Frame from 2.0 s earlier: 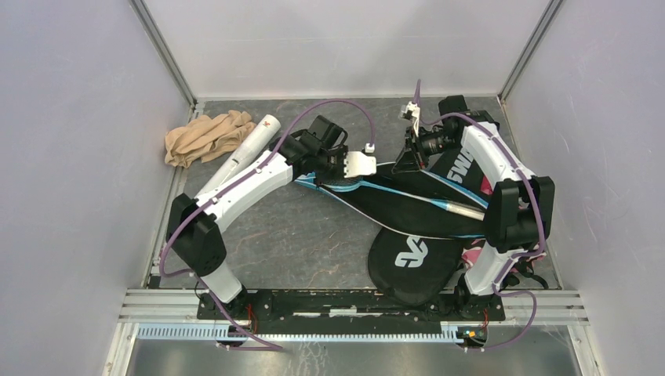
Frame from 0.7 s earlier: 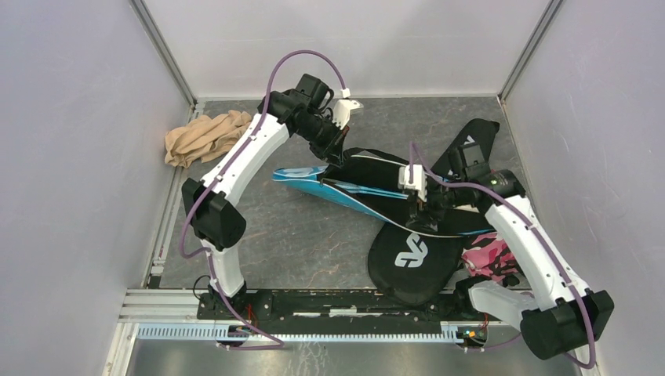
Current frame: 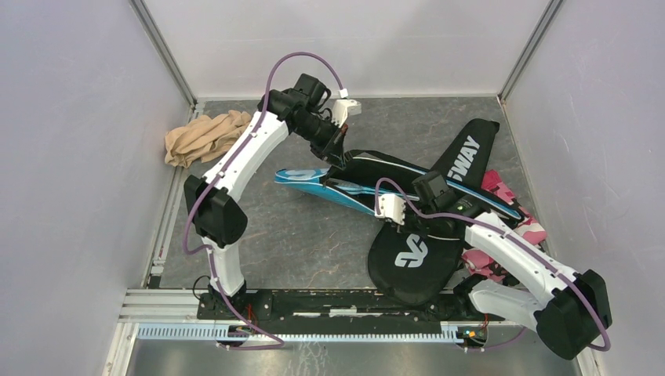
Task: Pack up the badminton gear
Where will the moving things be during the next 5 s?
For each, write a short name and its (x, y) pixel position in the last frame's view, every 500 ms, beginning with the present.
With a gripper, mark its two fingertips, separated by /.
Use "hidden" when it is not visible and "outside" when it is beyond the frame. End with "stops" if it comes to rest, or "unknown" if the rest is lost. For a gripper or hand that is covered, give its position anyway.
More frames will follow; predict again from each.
blue SPORT racket bag: (391, 190) (379, 188) (375, 194) (371, 200) (368, 204) (366, 205) (366, 206) (368, 205) (372, 202) stops
robot's left gripper: (345, 167)/(345, 167) (338, 172)/(340, 174) (339, 177)/(340, 181) (341, 189)/(342, 198) (341, 198)/(341, 200) (339, 198)/(339, 199) (338, 200)/(338, 202) (340, 195)/(340, 201) (343, 171)/(343, 198) (354, 179)/(350, 207) (364, 179)/(360, 205)
robot's right gripper: (402, 228)/(402, 227) (402, 208)/(402, 208) (402, 200)/(402, 200) (402, 195)/(402, 195) (401, 196)/(401, 196) (400, 200)/(404, 174) (401, 204)/(404, 176) (401, 200)/(401, 200) (406, 198)/(406, 198) stops

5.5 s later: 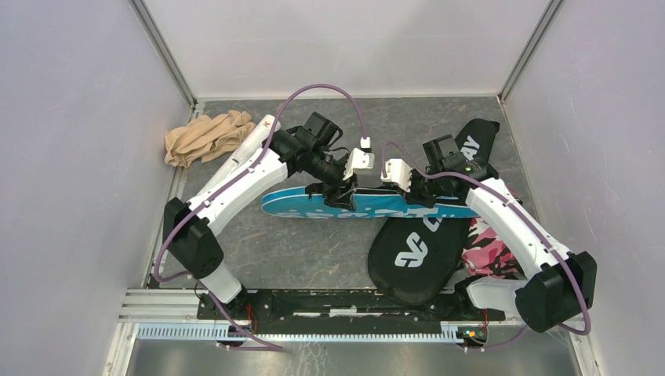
robot's left gripper: (359, 191)/(356, 210) (339, 186)/(337, 204) (319, 190)/(316, 210) (315, 185)/(310, 210) (333, 168)/(326, 198) (342, 186)/(333, 212) (332, 197)/(322, 218) (324, 197)/(315, 216) (317, 199)/(311, 213) (314, 195)/(308, 209) (311, 192)/(305, 207)

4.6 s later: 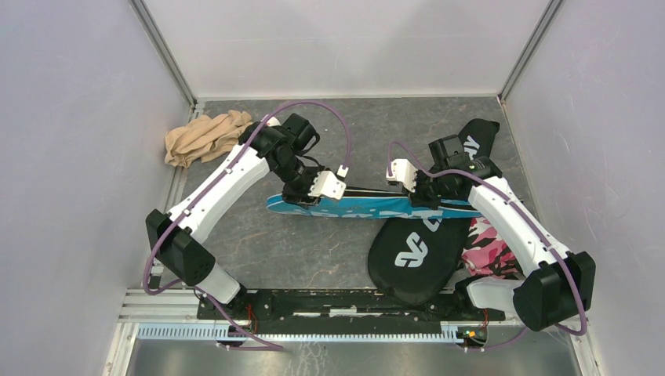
blue SPORT racket bag: (381, 205) (381, 204) (381, 201) (381, 199) (381, 196) (387, 195) (393, 194) stops
robot's left gripper: (313, 194)/(307, 208) (310, 192)/(304, 207) (308, 191)/(303, 205) (306, 194)/(304, 200) (313, 192)/(312, 198) (334, 185)/(335, 190) (350, 176)/(352, 180) (349, 184)/(350, 188) stops
robot's right gripper: (412, 203)/(412, 203) (411, 202)/(411, 202) (411, 202)/(411, 202) (410, 200)/(410, 200) (415, 185)/(416, 181) (394, 166)/(402, 146) (363, 167)/(367, 151) (351, 184)/(354, 169) (349, 183)/(350, 176) (351, 180)/(351, 179) (354, 182)/(354, 181)

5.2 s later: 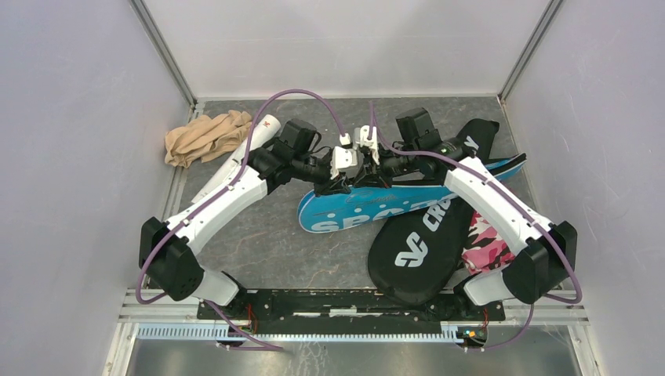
robot's right gripper: (355, 183)/(355, 182) (358, 183)/(358, 183) (361, 182)/(361, 182) (378, 177)/(378, 177) (380, 179)/(382, 169) (360, 191)/(360, 184) (354, 197)/(354, 190) (351, 190)/(353, 184) (349, 184)/(352, 179) (348, 180)/(350, 177) (347, 179)/(348, 176)

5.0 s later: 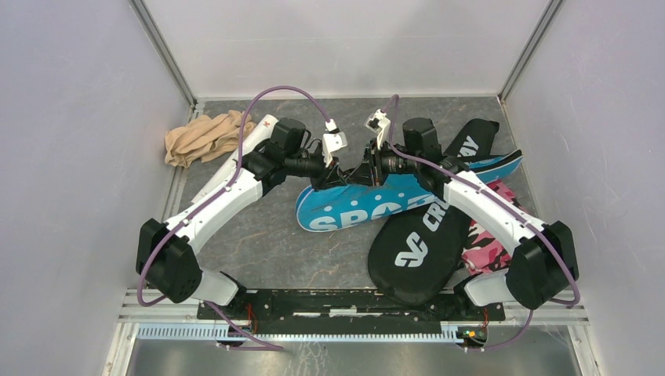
robot's right gripper: (347, 179)/(349, 176) (349, 176)/(349, 176) (361, 168)/(361, 168) (366, 166)/(366, 166) (365, 173)/(366, 170) (357, 177)/(360, 168) (360, 181)/(364, 169) (363, 179)/(364, 176) (366, 177)/(366, 177) stops

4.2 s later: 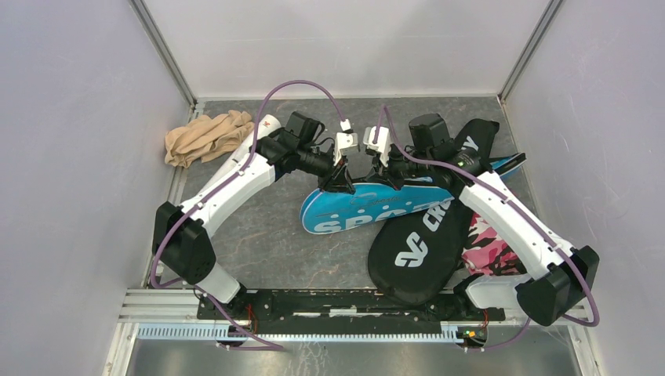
blue SPORT racket bag: (396, 197) (392, 197) (389, 196) (386, 195) (383, 195) (383, 198) stops
robot's left gripper: (353, 187)/(354, 191) (352, 187)/(352, 191) (347, 184)/(347, 188) (341, 178)/(341, 183) (336, 178)/(336, 183) (335, 187)/(335, 192) stops
robot's right gripper: (367, 178)/(367, 178) (367, 178)/(367, 178) (371, 176)/(371, 176) (388, 168)/(388, 168) (385, 178)/(386, 171) (371, 184)/(372, 172) (364, 187)/(364, 174) (361, 185)/(361, 178) (361, 182)/(361, 181) (364, 182)/(364, 181) (374, 178)/(374, 178)

